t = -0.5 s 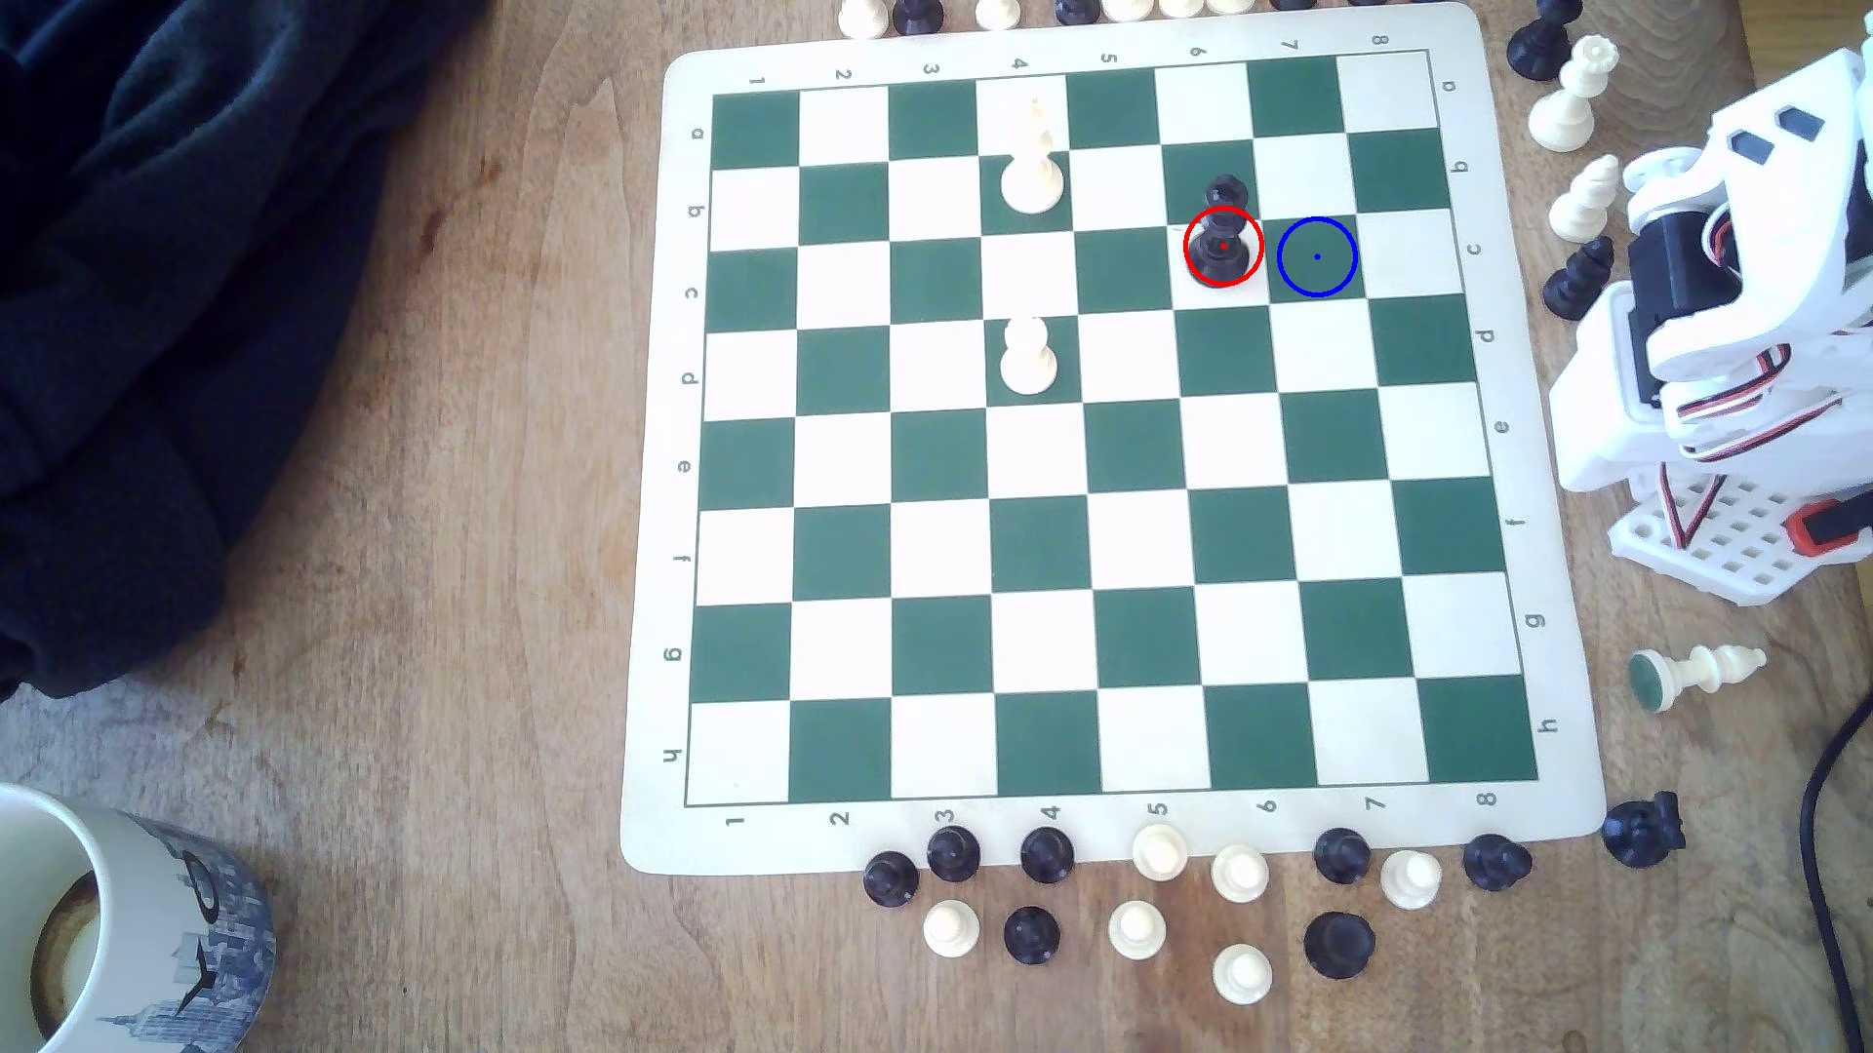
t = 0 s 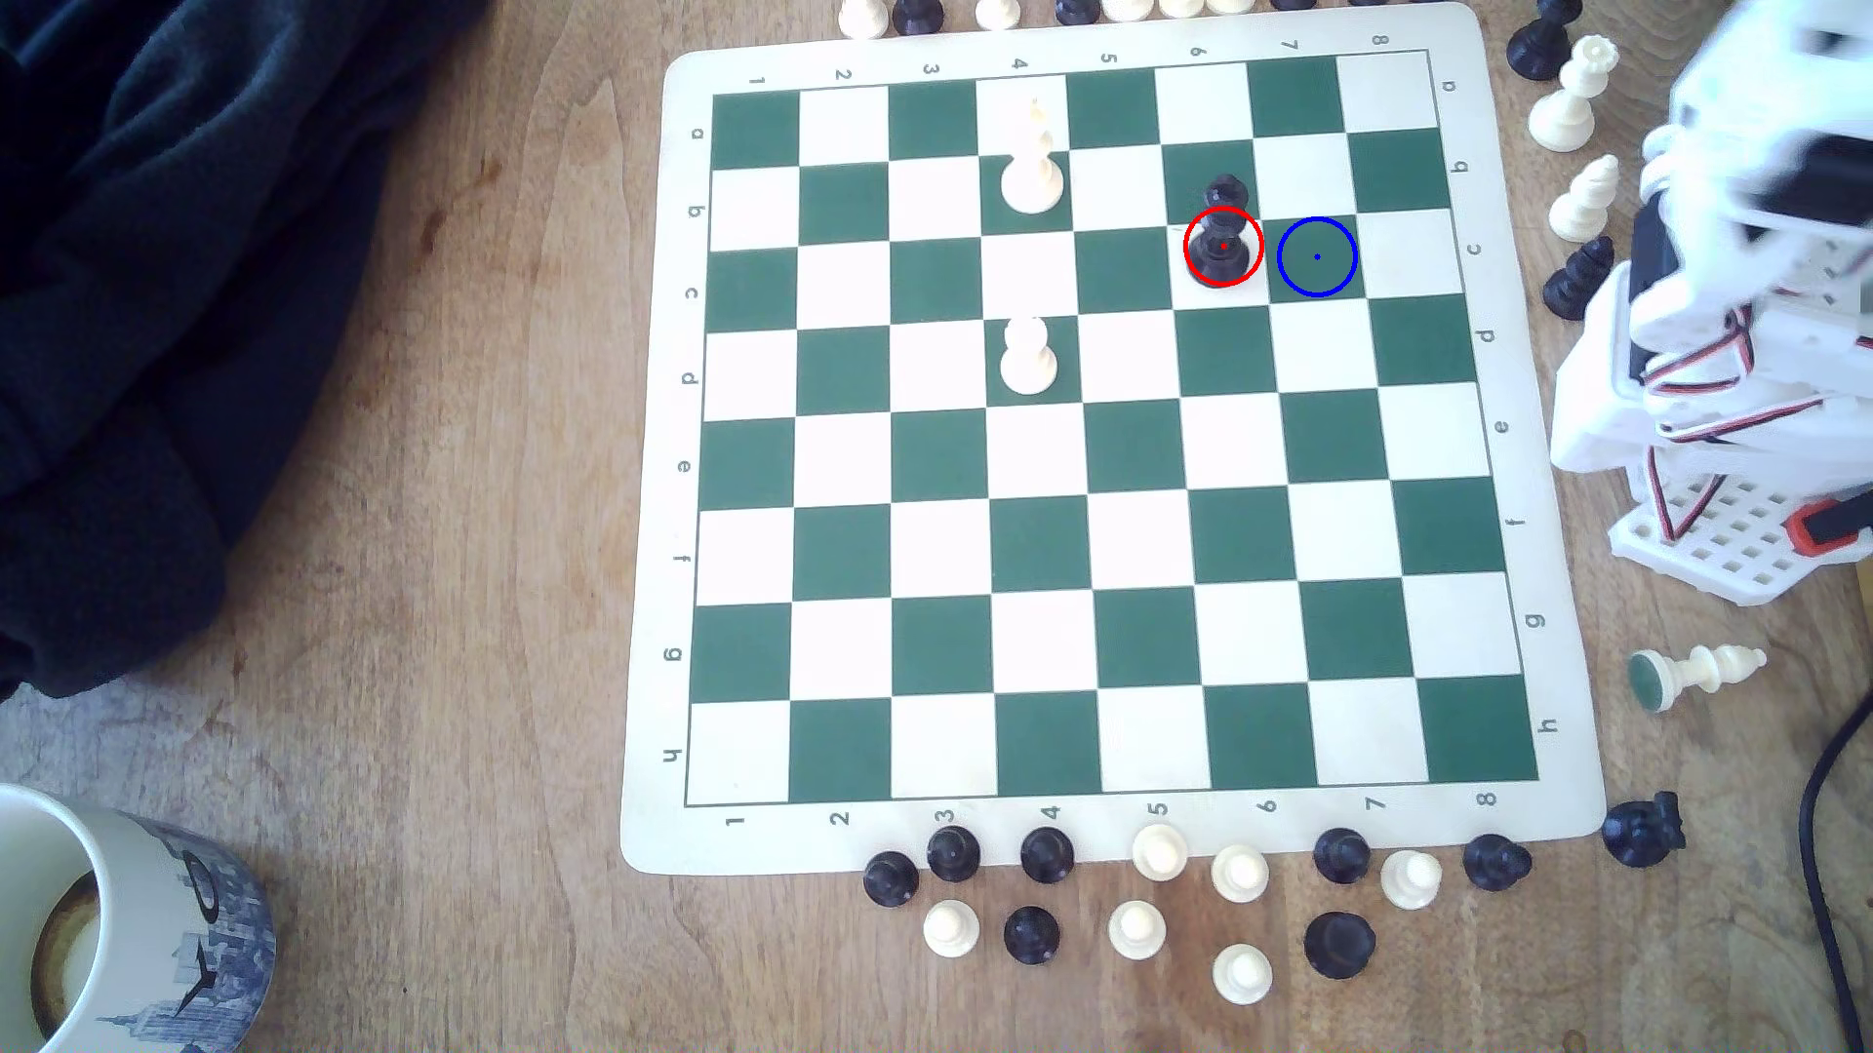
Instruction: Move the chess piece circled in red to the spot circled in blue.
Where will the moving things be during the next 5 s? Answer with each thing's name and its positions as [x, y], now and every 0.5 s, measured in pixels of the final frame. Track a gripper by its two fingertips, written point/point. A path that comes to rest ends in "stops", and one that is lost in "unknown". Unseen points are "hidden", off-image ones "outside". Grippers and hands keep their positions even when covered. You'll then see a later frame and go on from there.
black chess king: [1220, 231] [1220, 231] [1220, 231] [1220, 231] [1220, 231] [1220, 231] [1220, 231] [1220, 231] [1220, 231] [1244, 212] [1273, 214]
gripper: outside outside [1248, 67]/[1254, 58] [1255, 123]/[1286, 84] [1219, 168]/[1257, 119] [1228, 221]/[1264, 173] [1215, 233]/[1247, 191] [1196, 234]/[1219, 204] [1195, 232]/[1209, 214] [1239, 206]/[1253, 187] [1297, 220]/[1311, 203]

